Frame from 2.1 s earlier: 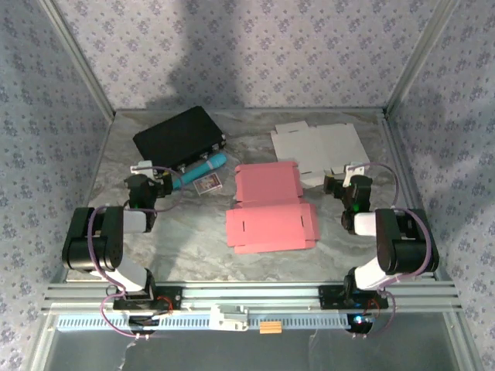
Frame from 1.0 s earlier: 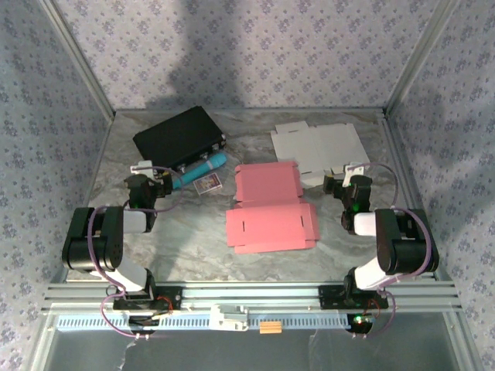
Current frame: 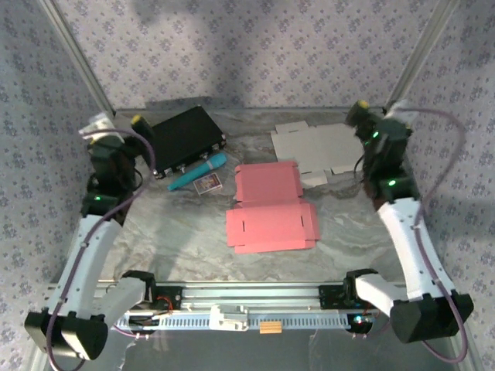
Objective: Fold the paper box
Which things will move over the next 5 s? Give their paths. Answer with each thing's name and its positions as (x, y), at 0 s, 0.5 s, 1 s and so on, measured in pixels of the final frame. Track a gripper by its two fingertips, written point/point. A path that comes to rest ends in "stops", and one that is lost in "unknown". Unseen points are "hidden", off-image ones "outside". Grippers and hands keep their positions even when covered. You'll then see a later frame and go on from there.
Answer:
pink paper box: (271, 208) (271, 208) (271, 208) (271, 208) (271, 207) (271, 207) (271, 207) (270, 207) (270, 204) (271, 198) (274, 192)
robot's left gripper: (106, 136)/(136, 121) (201, 175)/(211, 171) (230, 213)/(237, 211) (220, 222)/(225, 219) (222, 222)/(226, 220) (227, 221)/(231, 220) (226, 222)/(229, 221) (226, 222)/(229, 221) (226, 222)/(229, 221) (230, 206)/(244, 207) (257, 219)/(267, 235)
robot's right gripper: (364, 105)/(394, 121) (325, 173)/(342, 189) (315, 205)/(329, 218) (308, 191)/(321, 201) (299, 184)/(308, 193) (295, 185)/(303, 193) (301, 183)/(309, 192) (294, 187)/(301, 195) (298, 185)/(298, 186) (301, 175)/(301, 176) (302, 169)/(302, 170)

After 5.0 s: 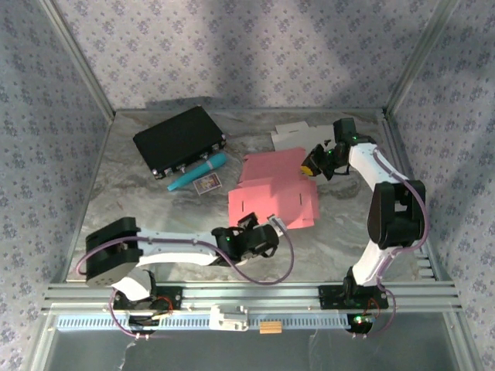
pink paper box: (274, 192) (274, 190) (275, 188) (276, 187) (282, 183) (279, 177) (277, 175) (270, 167) (270, 156) (271, 148) (273, 147)
robot's left gripper: (256, 219)/(267, 235) (260, 220)/(268, 237) (262, 214)/(265, 222) (262, 211)/(263, 212) (264, 209)/(265, 210) (262, 205)/(262, 206) (260, 204)/(261, 205) (251, 185)/(263, 199) (188, 132)/(208, 125) (213, 160)/(225, 142) (220, 172)/(234, 159)
robot's right gripper: (302, 169)/(302, 170) (302, 173)/(302, 174) (303, 173)/(303, 174) (305, 174)/(305, 174) (321, 157)/(331, 172) (305, 190)/(314, 206) (302, 181)/(309, 196) (304, 176)/(304, 176) (305, 131)/(305, 132) (311, 128)/(311, 128) (314, 127)/(314, 128)

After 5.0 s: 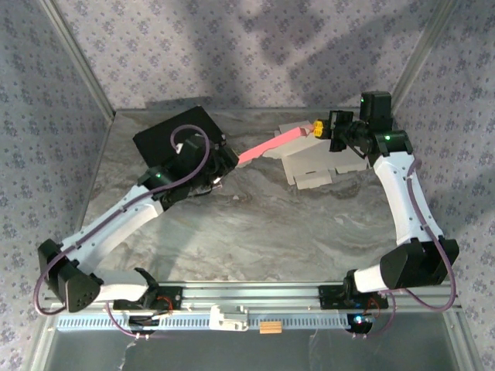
robot's left gripper: (219, 172)/(234, 159) (237, 183)/(240, 160) (238, 170)/(237, 147) (237, 149)/(237, 148) (232, 146)/(232, 145) stops
robot's right gripper: (314, 127)/(314, 128) (313, 129)/(313, 130) (310, 137)/(310, 137) (314, 133)/(312, 143) (321, 145)/(320, 162) (312, 146)/(308, 161) (310, 143)/(307, 151) (312, 143)/(309, 151) (309, 147)/(308, 152) (313, 149)/(313, 149) (321, 136)/(321, 137)

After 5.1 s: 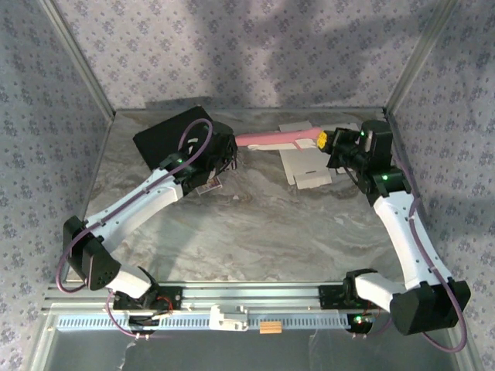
pink paper box: (276, 141) (279, 141) (283, 141) (285, 140) stops
robot's left gripper: (232, 143)/(231, 143) (234, 144)/(234, 143) (238, 145)/(238, 144) (240, 143)/(240, 142) (241, 135)/(241, 135) (242, 135)/(242, 134) (245, 135)/(245, 134) (247, 136)/(247, 135) (247, 136)/(247, 136) (248, 133)/(248, 132) (217, 134)/(219, 109)
robot's right gripper: (321, 136)/(320, 136) (324, 133)/(323, 133) (328, 130)/(327, 130) (332, 121)/(327, 132) (334, 150)/(330, 170) (299, 126)/(299, 148) (278, 131)/(282, 146) (280, 134)/(281, 138) (285, 130)/(286, 134) (285, 129)/(285, 131) (299, 130)/(299, 131)

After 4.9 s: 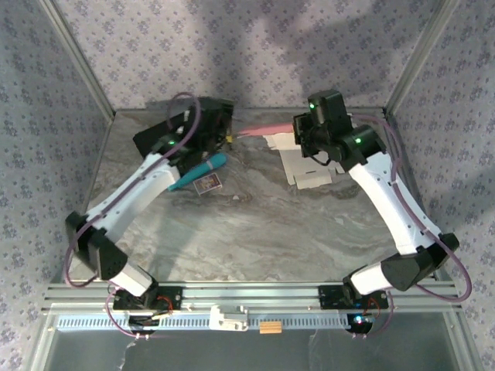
pink paper box: (288, 137) (291, 143) (291, 144) (291, 147) (291, 153) (284, 164) (275, 173) (267, 181) (263, 183) stops
robot's left gripper: (230, 134)/(231, 108) (219, 151)/(238, 152) (232, 142)/(250, 153) (243, 134)/(248, 137) (244, 131)/(245, 131) (232, 165)/(233, 165) (229, 172)/(230, 172) (225, 178)/(226, 178) (221, 179)/(222, 179) stops
robot's right gripper: (295, 129)/(295, 130) (305, 133)/(305, 134) (303, 135)/(303, 136) (303, 135)/(303, 136) (313, 115)/(313, 135) (322, 103)/(324, 129) (282, 134)/(288, 155) (278, 134)/(282, 153) (253, 128)/(258, 140) (252, 140)/(255, 146) (253, 144)/(253, 145)

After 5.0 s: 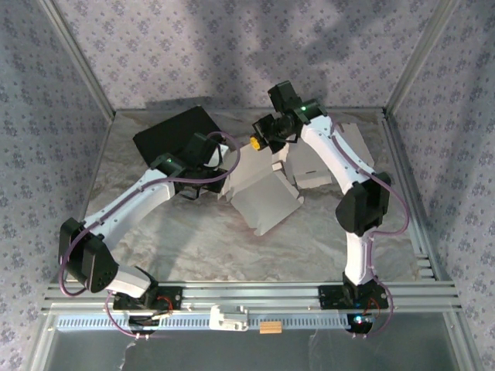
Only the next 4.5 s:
robot's left gripper: (220, 181)/(221, 181) (220, 180)/(221, 180) (221, 180)/(221, 181) (221, 180)/(221, 181) (221, 180)/(221, 181) (220, 180)/(221, 180) (208, 168)/(220, 168) (222, 159)/(234, 155) (229, 164)/(240, 160) (234, 162)/(244, 158)
robot's right gripper: (253, 144)/(253, 145) (253, 140)/(257, 149) (251, 131)/(256, 142) (253, 138)/(258, 147) (254, 142)/(256, 146) (255, 144)/(255, 144) (262, 149)/(262, 150) (259, 150)/(260, 151) stops

